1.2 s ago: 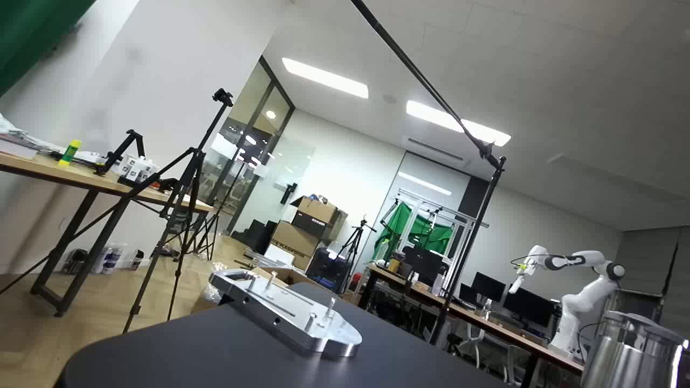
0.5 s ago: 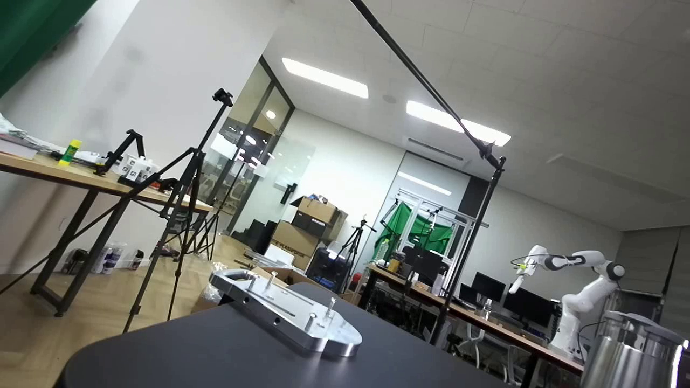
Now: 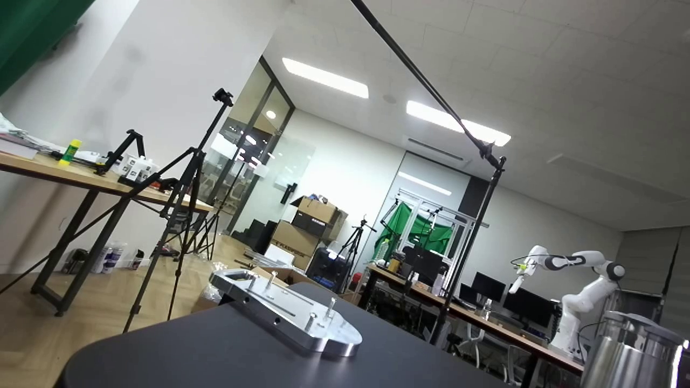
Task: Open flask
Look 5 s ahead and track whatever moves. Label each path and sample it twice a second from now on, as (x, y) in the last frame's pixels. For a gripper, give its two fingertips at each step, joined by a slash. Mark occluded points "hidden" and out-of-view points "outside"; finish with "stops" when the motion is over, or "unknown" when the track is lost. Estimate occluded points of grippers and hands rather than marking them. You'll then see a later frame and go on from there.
gripper: outside outside outside outside (651, 304)/(650, 304) (625, 312)/(625, 312) (627, 314)/(626, 314) (628, 314)/(627, 314) (634, 318)/(634, 318) (636, 320)/(635, 320) (629, 312)/(628, 311)

